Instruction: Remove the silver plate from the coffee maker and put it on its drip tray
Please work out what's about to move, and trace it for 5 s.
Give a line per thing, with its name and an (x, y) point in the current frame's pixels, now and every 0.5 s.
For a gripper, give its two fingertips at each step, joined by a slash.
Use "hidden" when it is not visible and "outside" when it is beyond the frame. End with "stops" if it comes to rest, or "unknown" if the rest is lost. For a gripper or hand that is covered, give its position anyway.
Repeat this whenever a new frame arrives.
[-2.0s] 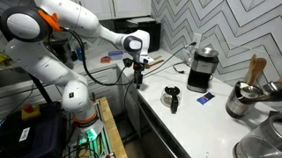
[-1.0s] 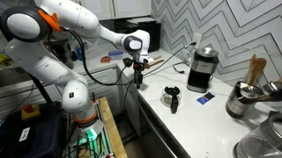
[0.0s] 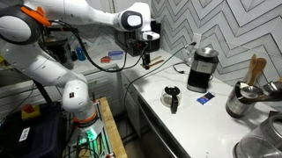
gripper: (148, 70)/(145, 65) (152, 66)/(149, 61) (178, 41)/(174, 37) (183, 40)/(178, 37) (191, 48)/(187, 43) (201, 60)/(198, 52) (204, 59)/(201, 49) (205, 58)/(202, 49) (211, 60)/(207, 49) (209, 62)/(206, 50) (208, 64)/(206, 53)

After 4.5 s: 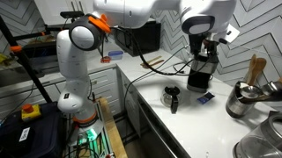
silver plate: (207, 53) (207, 53) (207, 53) (207, 51) (206, 49) (204, 52) (200, 61) (200, 65) (199, 82) (198, 93) (198, 95)
gripper: (209, 62)/(206, 50) (208, 63)/(206, 54) (208, 60)/(207, 58) (210, 57)/(209, 56) (210, 50)/(210, 50) (208, 56)/(208, 56) (203, 67)/(203, 67) (204, 71)/(204, 71) (205, 89)/(205, 88) (201, 97)/(201, 97) (200, 98)/(200, 98)

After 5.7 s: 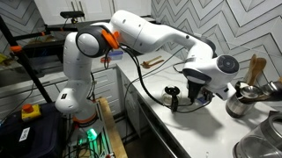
gripper: (203, 94)/(203, 94) (203, 90)/(203, 90) (202, 89)/(202, 89) (201, 87)/(201, 87) (200, 88)/(200, 88) (200, 87)/(200, 87) (200, 87)/(200, 86) (201, 89)/(201, 82) (206, 91)/(206, 78) (203, 88)/(203, 74) (197, 81)/(194, 67)

